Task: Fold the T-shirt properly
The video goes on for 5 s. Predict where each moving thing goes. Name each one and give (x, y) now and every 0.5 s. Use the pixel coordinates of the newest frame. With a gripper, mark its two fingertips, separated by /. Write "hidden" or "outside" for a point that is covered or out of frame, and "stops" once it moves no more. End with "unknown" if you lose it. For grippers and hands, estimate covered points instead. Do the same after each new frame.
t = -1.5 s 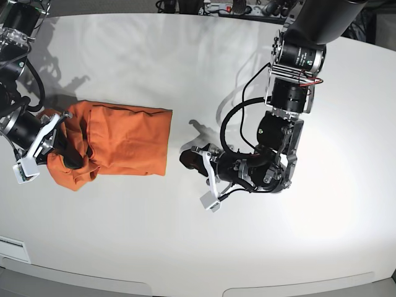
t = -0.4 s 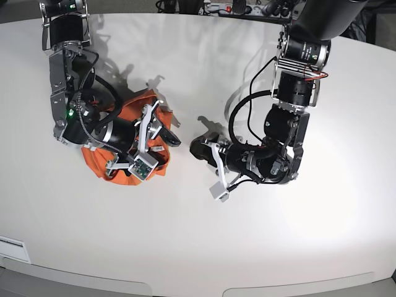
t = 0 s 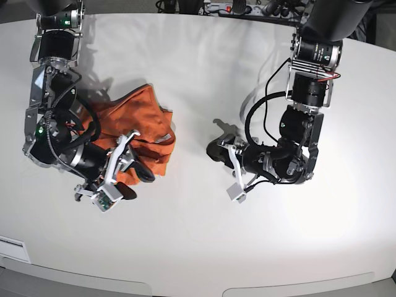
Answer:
orange T-shirt: (129, 135) (129, 135) (129, 135) (129, 139) (137, 143) (136, 139) stops
robot's right gripper: (158, 178)/(142, 195) (141, 150)/(125, 165) (150, 152)/(139, 163) (160, 182)/(158, 184) (186, 191)/(183, 195) (201, 150)/(186, 175) (172, 96)/(157, 119) (159, 85)/(144, 104) (154, 98)/(153, 99) (151, 91)/(147, 97) (159, 79)/(147, 94)

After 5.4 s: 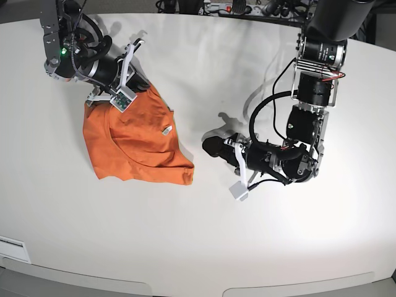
robot's left gripper: (207, 149)/(207, 149) (207, 149)/(207, 149) (207, 149)/(207, 149) (205, 167)/(204, 167) (188, 160)/(188, 160) (172, 85)/(172, 85) (184, 115)/(184, 115) (194, 150)/(194, 150) (183, 167)/(183, 166) (173, 166)/(173, 166) (209, 114)/(209, 114)
robot's right gripper: (152, 86)/(150, 87) (167, 90)/(166, 92) (188, 108)/(187, 110) (241, 88)/(229, 111) (143, 162)/(142, 163) (120, 187)/(119, 187) (117, 164)/(116, 165) (103, 121)/(102, 122) (101, 112)/(100, 112) (86, 122)/(85, 123) (55, 89)/(54, 90)

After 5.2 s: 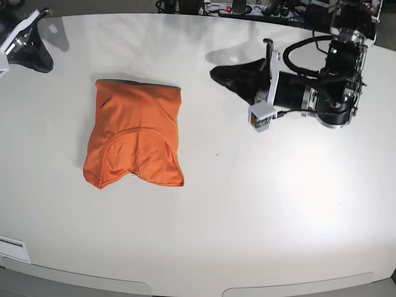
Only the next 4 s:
robot's left gripper: (216, 76)/(216, 75) (267, 24)/(267, 23) outside outside outside outside (264, 9)/(264, 9) (259, 2)/(259, 2) outside
robot's right gripper: (53, 69)/(52, 70) (50, 17)/(49, 18) outside outside outside outside outside outside outside

